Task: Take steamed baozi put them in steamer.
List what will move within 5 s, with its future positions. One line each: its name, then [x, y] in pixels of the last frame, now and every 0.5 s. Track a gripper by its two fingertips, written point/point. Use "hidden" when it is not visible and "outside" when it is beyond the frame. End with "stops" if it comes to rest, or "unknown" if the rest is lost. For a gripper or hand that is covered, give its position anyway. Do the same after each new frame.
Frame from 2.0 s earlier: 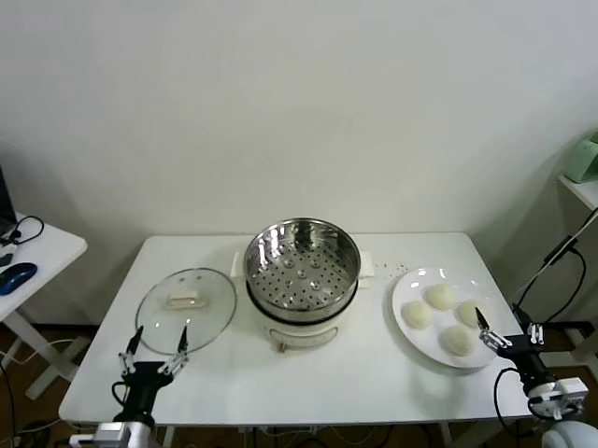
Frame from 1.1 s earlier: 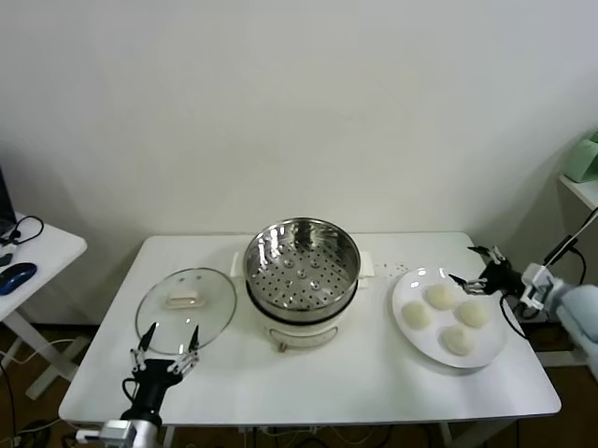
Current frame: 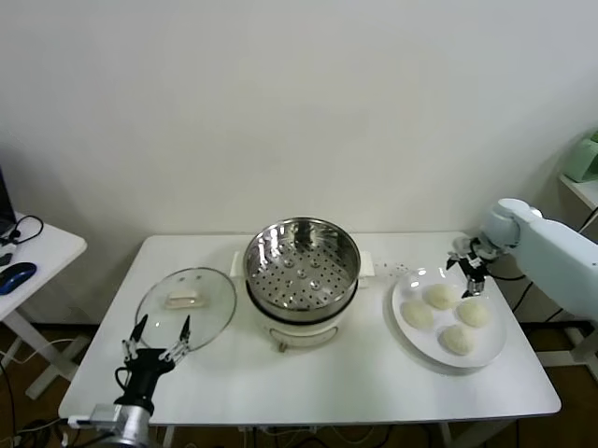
white baozi: [441, 297] [441, 297] [440, 297] [439, 295] [436, 290] [415, 243] [376, 229] [330, 232] [305, 239] [305, 250] [306, 254]
robot's right gripper: [445, 272]/[459, 301] [437, 279]/[452, 306] [434, 285]/[449, 312] [435, 288]/[448, 311] [433, 277]/[446, 300] [404, 232]/[425, 251] [335, 194]/[363, 205] [289, 222]/[318, 225] [291, 243]/[320, 244] [291, 252]/[319, 253] [290, 256]/[322, 256]

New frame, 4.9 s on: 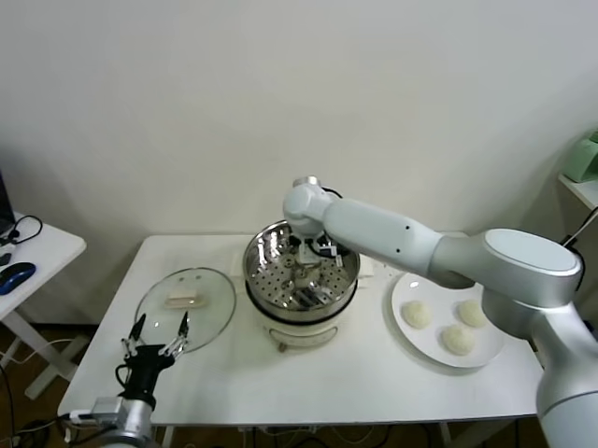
white baozi: [417, 315] [417, 315] [417, 315] [417, 315] [417, 315] [417, 315] [417, 315] [416, 309] [416, 303] [392, 250] [342, 211]
robot's right gripper: [291, 256]/[321, 256] [294, 247]/[327, 247] [338, 222]/[372, 236] [404, 234]/[421, 266] [421, 279]/[433, 310] [418, 297]/[429, 328] [412, 301]/[422, 331] [411, 304]/[418, 330] [410, 291]/[415, 316] [387, 237]/[388, 261] [333, 204]/[335, 228]

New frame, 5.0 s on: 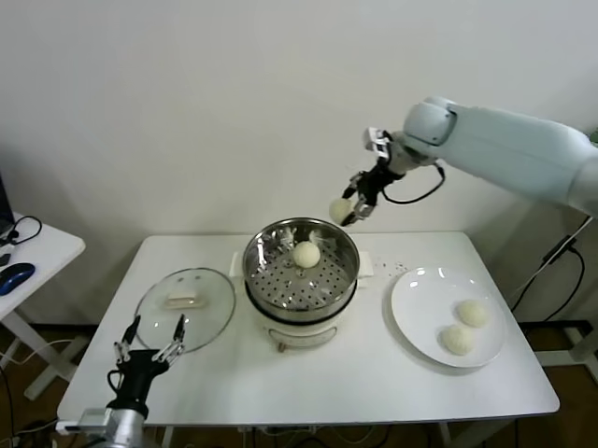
white baozi: [342, 211] [289, 237] [283, 265] [281, 274] stops
robot's left gripper: [137, 320]/[179, 318] [132, 313]/[175, 311] [135, 309]/[178, 308] [135, 309]/[178, 307] [136, 308]/[179, 306] [130, 303]/[174, 300] [130, 297]/[173, 295] [131, 300]/[173, 299] [133, 305]/[175, 304] [137, 309]/[179, 308] [136, 309]/[178, 309]
robot's right gripper: [333, 204]/[335, 228] [284, 234]/[286, 257] [280, 262]/[283, 285] [278, 269]/[282, 293] [276, 266]/[281, 296] [290, 252]/[296, 282] [358, 228]/[370, 260] [435, 263]/[452, 296] [454, 306]/[472, 340] [450, 320]/[468, 353] [447, 326]/[466, 358]

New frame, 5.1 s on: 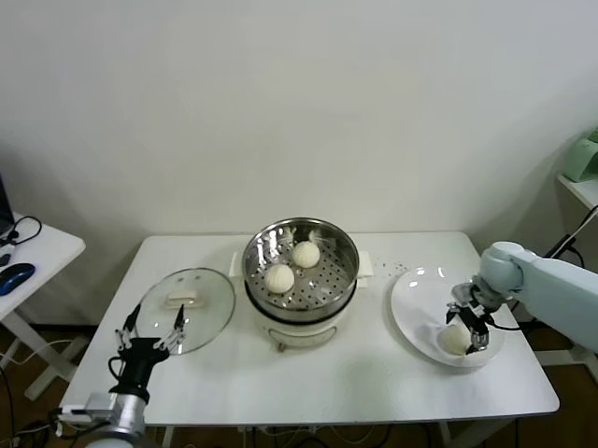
white baozi: [458, 340] [456, 337] [423, 284] [391, 231] [343, 240] [310, 278] [309, 292] stops
robot's left gripper: [136, 309]/[178, 308] [136, 308]/[178, 307] [136, 307]/[178, 306] [138, 306]/[180, 306] [143, 301]/[185, 303] [146, 295]/[187, 297] [148, 298]/[189, 300] [148, 299]/[189, 301] [148, 298]/[189, 300] [146, 298]/[187, 300] [150, 293]/[191, 295]
robot's right gripper: [446, 325]/[464, 356] [448, 327]/[463, 353] [428, 293]/[445, 317] [382, 223]/[408, 238] [327, 237]/[357, 240] [296, 279]/[325, 276] [295, 300]/[324, 294] [295, 308]/[326, 300] [294, 297]/[330, 289] [306, 261]/[343, 264] [388, 234]/[412, 263]

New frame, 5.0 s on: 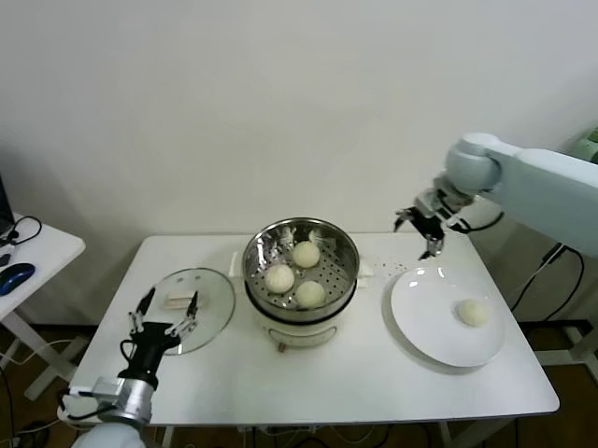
white baozi: [473, 313] [473, 313] [473, 313] [472, 311] [471, 311] [470, 311] [466, 304] [437, 266] [391, 236] [342, 241] [324, 259]
robot's left gripper: [150, 293]/[191, 295] [152, 292]/[193, 295] [153, 297]/[194, 300] [152, 300]/[193, 303] [152, 301]/[193, 304] [151, 301]/[193, 304] [151, 300]/[192, 303] [154, 298]/[195, 300] [157, 291]/[198, 294] [160, 286]/[203, 290] [160, 284]/[203, 288]
robot's right gripper: [388, 234]/[412, 263] [462, 271]/[480, 303] [477, 292]/[492, 324] [469, 299]/[480, 330] [467, 294]/[477, 325] [465, 298]/[474, 325] [466, 298]/[474, 322] [444, 267]/[446, 291] [394, 214]/[396, 237] [336, 221]/[338, 244] [323, 250]/[325, 273]

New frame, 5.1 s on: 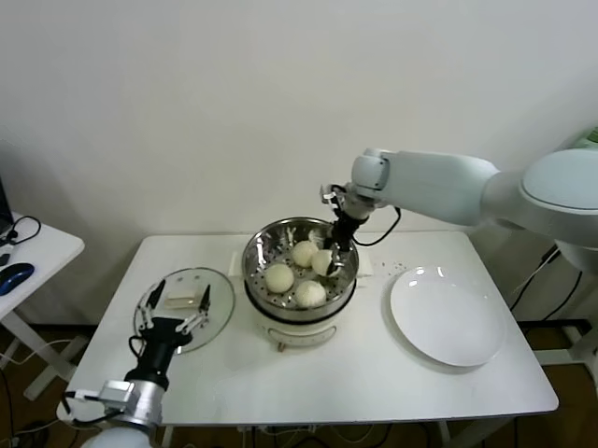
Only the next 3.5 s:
robot's left gripper: [160, 284]/[203, 288] [161, 286]/[204, 289] [161, 287]/[204, 290] [159, 288]/[201, 291] [151, 288]/[194, 291] [149, 282]/[192, 285] [148, 281]/[192, 284] [148, 287]/[192, 289]
robot's right gripper: [323, 253]/[326, 275] [332, 257]/[335, 280] [332, 256]/[336, 282] [329, 249]/[333, 277] [325, 230]/[326, 260] [336, 200]/[329, 231] [370, 192]/[349, 219] [402, 218]/[370, 236]

